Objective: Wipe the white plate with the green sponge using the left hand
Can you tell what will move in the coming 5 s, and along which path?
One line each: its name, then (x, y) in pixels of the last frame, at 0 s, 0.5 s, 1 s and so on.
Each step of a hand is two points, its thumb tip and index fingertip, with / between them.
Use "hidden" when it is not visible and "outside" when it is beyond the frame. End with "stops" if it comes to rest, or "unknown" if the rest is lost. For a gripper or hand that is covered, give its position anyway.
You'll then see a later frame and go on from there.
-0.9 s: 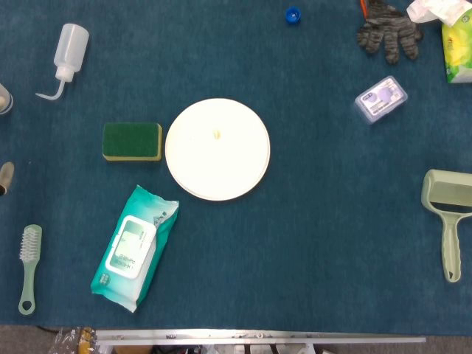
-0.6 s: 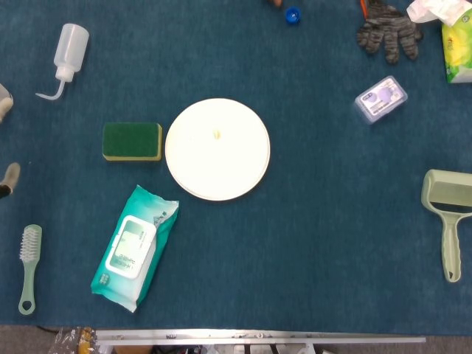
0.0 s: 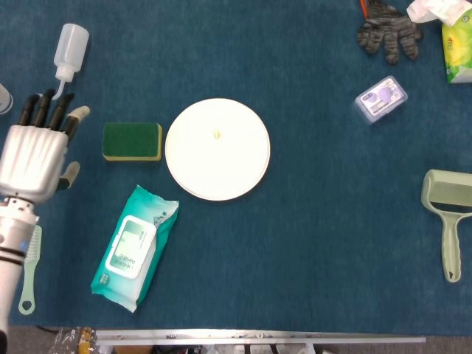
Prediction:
green and yellow sponge: (132, 142) (132, 142) (132, 142) (132, 142) (133, 142) (155, 136) (177, 137) (191, 135) (196, 135) (186, 126) (187, 126)
left robot hand: (74, 165)/(86, 111) (100, 165)/(116, 116) (107, 165)/(123, 117) (108, 164)/(120, 118) (110, 162)/(120, 118) (132, 153)/(147, 110) (156, 151)/(175, 111) (173, 150)/(193, 111) (184, 150)/(205, 114) (175, 142)/(195, 105) (175, 142)/(196, 104)

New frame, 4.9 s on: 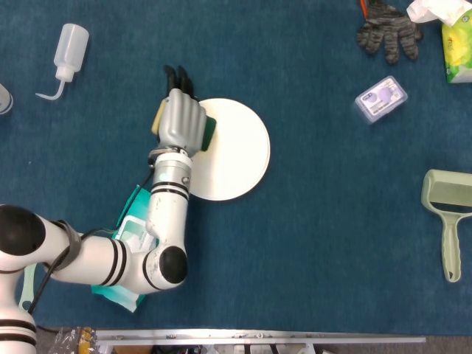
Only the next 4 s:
green and yellow sponge: (184, 125) (201, 129) (178, 122) (192, 128) (188, 129) (155, 124) (127, 123) (113, 127) (114, 128)
left robot hand: (172, 141)/(192, 103) (190, 145)/(210, 107) (167, 138)/(187, 100) (180, 143)/(201, 105) (177, 145)/(197, 108) (141, 141)/(158, 99) (113, 142)/(127, 90) (102, 140)/(111, 77) (98, 129)/(106, 66)

